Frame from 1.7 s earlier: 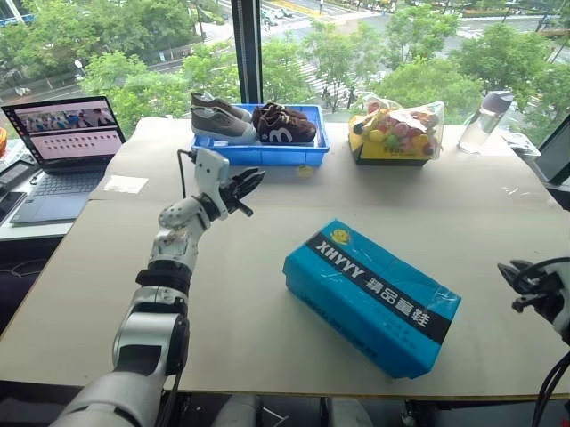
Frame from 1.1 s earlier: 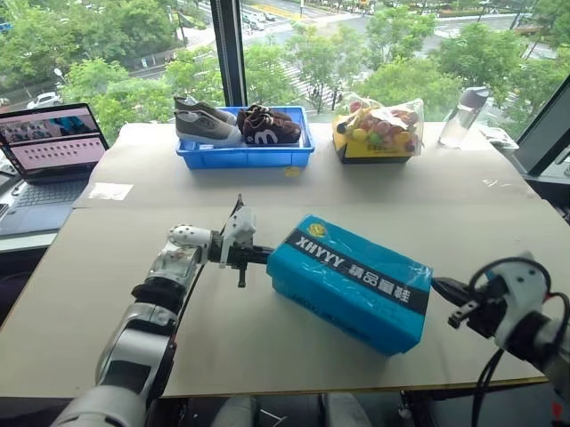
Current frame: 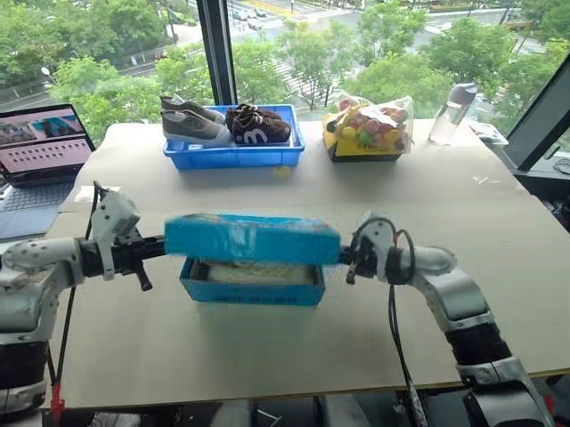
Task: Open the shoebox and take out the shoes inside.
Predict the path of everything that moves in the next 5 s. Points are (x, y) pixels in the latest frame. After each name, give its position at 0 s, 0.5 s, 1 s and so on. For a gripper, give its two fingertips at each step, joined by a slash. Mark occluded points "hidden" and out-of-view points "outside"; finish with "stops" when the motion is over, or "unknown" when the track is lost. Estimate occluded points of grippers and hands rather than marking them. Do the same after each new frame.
turquoise shoebox: (253, 259) (256, 254) (257, 257) (257, 259) (257, 250) (256, 253) (252, 255) (244, 260) (236, 265) (243, 268) (244, 253)
white child's shoe: (249, 250) hidden hidden hidden (252, 248) (251, 247) (248, 248) (244, 250) (240, 251) (245, 261) (241, 247)
white child's shoe: (260, 269) hidden hidden hidden (263, 265) (262, 265) (260, 264) hidden hidden hidden (253, 258)
left gripper: (185, 241)/(185, 246) (164, 219)/(167, 234) (137, 199)/(145, 226) (109, 168)/(120, 213) (95, 151)/(110, 197) (108, 167)/(120, 215) (128, 176)/(142, 221) (129, 184)/(144, 228) (129, 193)/(147, 235) (130, 198)/(149, 240) (136, 201)/(154, 242)
right gripper: (321, 256)/(321, 253) (330, 267)/(330, 264) (334, 272)/(335, 268) (335, 275)/(336, 270) (316, 225)/(316, 221) (299, 232)/(299, 221) (275, 273)/(273, 238) (265, 258)/(264, 235) (255, 244)/(255, 231) (253, 253)/(257, 245) (250, 253)/(259, 240)

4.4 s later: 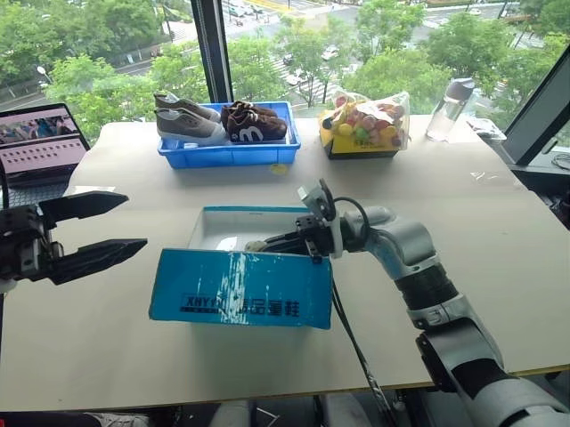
turquoise shoebox: (242, 271) (244, 256) (244, 262) (244, 269) (244, 269) (244, 269) (240, 263) (234, 257) (229, 238) (233, 226) (227, 226)
white child's shoe: (246, 263) (242, 249) (239, 256) (239, 263) (239, 263) (239, 263) (236, 254) (232, 243) (236, 192) (310, 152) (369, 208)
white child's shoe: hidden (253, 258) (254, 275) (255, 284) (255, 284) (255, 284) (250, 279) (245, 272) (233, 252) (233, 238) (228, 240)
left gripper: (129, 197)/(148, 239) (135, 200)/(153, 242) (141, 199)/(158, 241) (145, 197)/(162, 240) (141, 195)/(158, 238) (132, 193)/(151, 237) (132, 192)/(151, 236) (132, 191)/(152, 235) (136, 190)/(156, 234) (144, 189)/(163, 233) (152, 190)/(167, 233)
right gripper: (254, 253)/(256, 246) (251, 253)/(258, 241) (250, 266)/(257, 252) (251, 276)/(254, 251) (240, 271)/(242, 238) (220, 259)/(224, 224) (218, 253)/(224, 227) (217, 236)/(224, 220) (225, 177)/(236, 166) (303, 126)/(308, 118) (367, 176)/(369, 172)

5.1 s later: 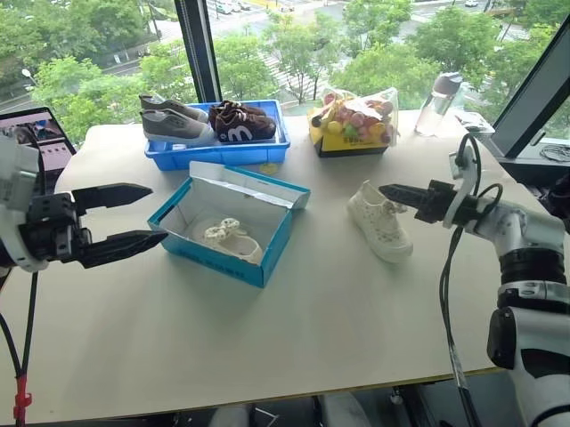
turquoise shoebox: (225, 226) (223, 225) (220, 225) (216, 224) (212, 224) (210, 224) (201, 224) stops
white child's shoe: (379, 222) (378, 222) (375, 221) (371, 219) (368, 217) (368, 217) (361, 214) (361, 214) (364, 216) stops
white child's shoe: (226, 240) (224, 239) (221, 238) (217, 238) (214, 238) (214, 238) (205, 238) (204, 237) (299, 182) (395, 127) (433, 177)
left gripper: (153, 190)/(168, 233) (156, 189)/(171, 232) (138, 201)/(159, 242) (111, 211)/(140, 249) (85, 219)/(121, 255) (82, 221)/(118, 257) (85, 220)/(121, 258) (85, 218)/(121, 256) (107, 211)/(139, 248) (130, 205)/(156, 241) (150, 199)/(172, 236)
right gripper: (379, 189)/(379, 186) (289, 218)/(296, 187) (246, 227)/(246, 190) (228, 236)/(223, 200) (214, 243)/(204, 207) (218, 241)/(206, 205) (211, 242)/(201, 217) (210, 235)/(206, 225) (309, 169)/(307, 161) (408, 102)/(408, 96) (444, 155)/(445, 149)

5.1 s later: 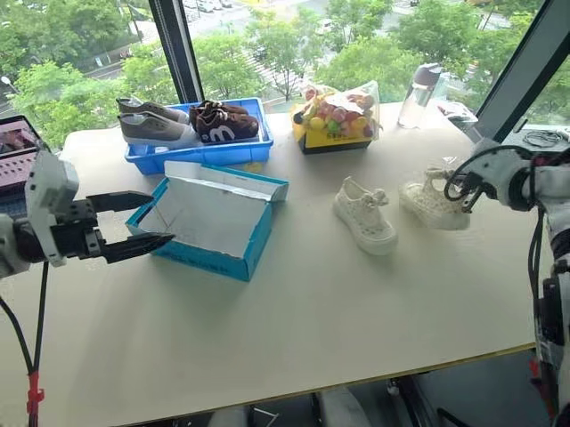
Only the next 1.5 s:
turquoise shoebox: (205, 222) (205, 222) (214, 221) (221, 222)
white child's shoe: (434, 201) (411, 207) (421, 212) (416, 218)
left gripper: (154, 197)/(175, 235) (153, 206)/(174, 240) (115, 197)/(143, 229) (77, 261)/(119, 271)
right gripper: (443, 181)/(444, 175) (419, 191)/(419, 185) (438, 243)/(447, 210) (380, 282)/(402, 266)

